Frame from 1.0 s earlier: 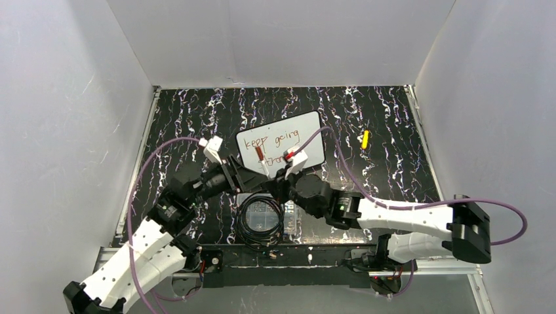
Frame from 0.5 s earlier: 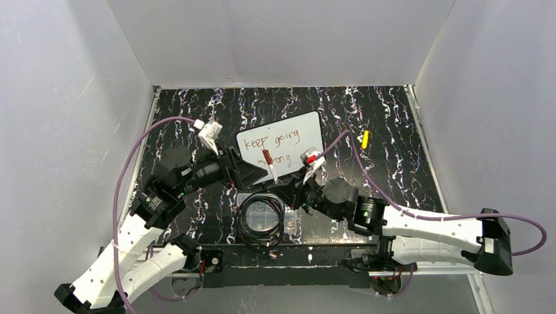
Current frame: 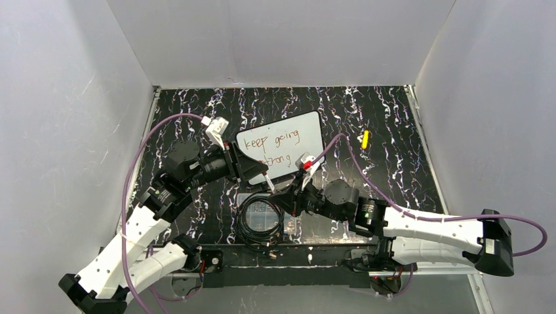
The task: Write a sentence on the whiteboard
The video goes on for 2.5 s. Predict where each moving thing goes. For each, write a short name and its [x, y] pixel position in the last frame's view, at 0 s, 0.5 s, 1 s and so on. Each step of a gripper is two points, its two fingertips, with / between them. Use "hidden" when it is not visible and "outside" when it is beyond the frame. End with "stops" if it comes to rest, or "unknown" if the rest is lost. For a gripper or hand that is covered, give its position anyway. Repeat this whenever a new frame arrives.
white marker with red cap: [268, 180] [270, 182] [284, 168] [321, 156] hidden hidden
robot's left gripper: [264, 166]/[267, 166] [268, 172]/[268, 172] [261, 177]/[273, 178] [208, 167]/[228, 161] [178, 174]/[202, 166] [166, 173]/[192, 165]
robot's right gripper: [269, 197]/[270, 196] [274, 199]/[275, 198] [285, 185]/[286, 184] [342, 177]/[343, 177] [348, 186]/[363, 191] [354, 157]/[378, 162]

